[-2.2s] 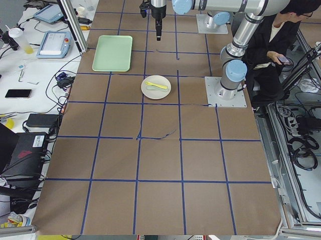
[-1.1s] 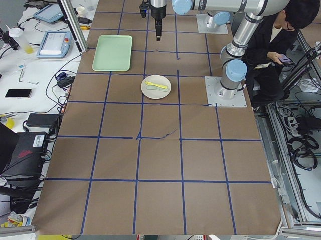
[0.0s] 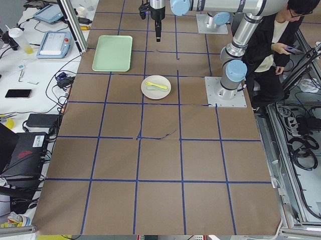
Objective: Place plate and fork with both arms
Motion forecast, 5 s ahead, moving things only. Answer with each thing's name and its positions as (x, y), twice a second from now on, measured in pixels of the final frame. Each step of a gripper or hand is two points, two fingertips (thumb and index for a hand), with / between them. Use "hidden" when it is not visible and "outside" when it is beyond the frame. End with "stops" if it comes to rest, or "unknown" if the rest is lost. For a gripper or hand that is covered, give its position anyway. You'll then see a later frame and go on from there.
cream round plate: (156, 87) (156, 87) (156, 87) (156, 87) (156, 87) (157, 87) (155, 85) (145, 76) (132, 65) (117, 52) (112, 49)
yellow plastic fork: (156, 86) (156, 86) (156, 86) (156, 86) (156, 86) (157, 86) (156, 84) (146, 75) (139, 69) hidden hidden
smartphone: (292, 50) (296, 49) (299, 48) (301, 47) (301, 46) (303, 45) (304, 45) (308, 47) (312, 51) (313, 56) (312, 58)
human hand on the left: (288, 47)/(291, 53) (291, 45)/(294, 53) (294, 43)/(297, 52) (295, 42)/(298, 50) (295, 41)/(299, 49) (296, 41)/(300, 49) (298, 41)/(302, 49) (303, 42)/(305, 51) (307, 45)/(308, 54) (310, 50)/(311, 59) (310, 52)/(310, 61)
human hand on the right: (276, 70)/(277, 74) (281, 69)/(284, 72) (283, 68)/(286, 71) (285, 62)/(286, 67) (288, 55)/(288, 62) outside outside outside outside outside outside
robot's left gripper: (158, 42)/(158, 33) (155, 58)/(155, 48) (155, 84)/(155, 73) (157, 99)/(158, 89) (158, 102)/(158, 95) (159, 101)/(159, 97) (156, 98)/(156, 97) (145, 87)/(145, 86) (130, 73)/(130, 72) (119, 61)/(119, 61) (115, 60)/(115, 60)

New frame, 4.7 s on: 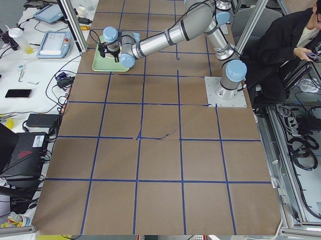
smartphone: (313, 57) (312, 59) (311, 61) (309, 61) (306, 61) (303, 61) (308, 65) (314, 69) hidden hidden hidden
human hand on the left: (311, 51)/(312, 61) (310, 52)/(310, 62) (308, 54)/(307, 63) (306, 55)/(305, 64) (304, 55)/(302, 65) (303, 56)/(300, 66) (307, 60)/(304, 69) (312, 64)/(310, 73) outside outside outside
robot's left gripper: (118, 59)/(117, 59) (115, 61)/(115, 61) (116, 61)/(115, 57) (122, 69)/(121, 58) (135, 60)/(134, 50) (147, 38)/(148, 27) (152, 36)/(152, 26) stops
robot's right gripper: outside outside outside outside outside outside outside (139, 14)/(137, 7) (121, 39)/(121, 32) (118, 51)/(120, 45) (118, 51)/(119, 48)

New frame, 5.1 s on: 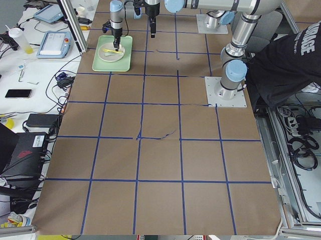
yellow plastic fork: (112, 51) (112, 51) (112, 51) (112, 50) (110, 43) (111, 40) (114, 40) stops
smartphone: hidden hidden hidden hidden hidden hidden hidden (310, 68) (295, 63) (271, 53) (274, 42)
human hand on the left: outside outside outside outside outside outside outside (316, 67)/(314, 79) (300, 60)/(297, 72) (275, 49)/(268, 61) (273, 39)/(273, 47)
human hand on the right: outside outside outside outside outside outside outside outside outside (273, 46)/(275, 50) (274, 37)/(277, 41)
robot's right gripper: (118, 51)/(119, 49) (116, 53)/(118, 50) (116, 53)/(117, 50) (116, 52)/(117, 50) (114, 44)/(114, 42) (116, 40)/(117, 39) (119, 42)/(119, 39) (121, 31)/(121, 24) (137, 3)/outside outside outside

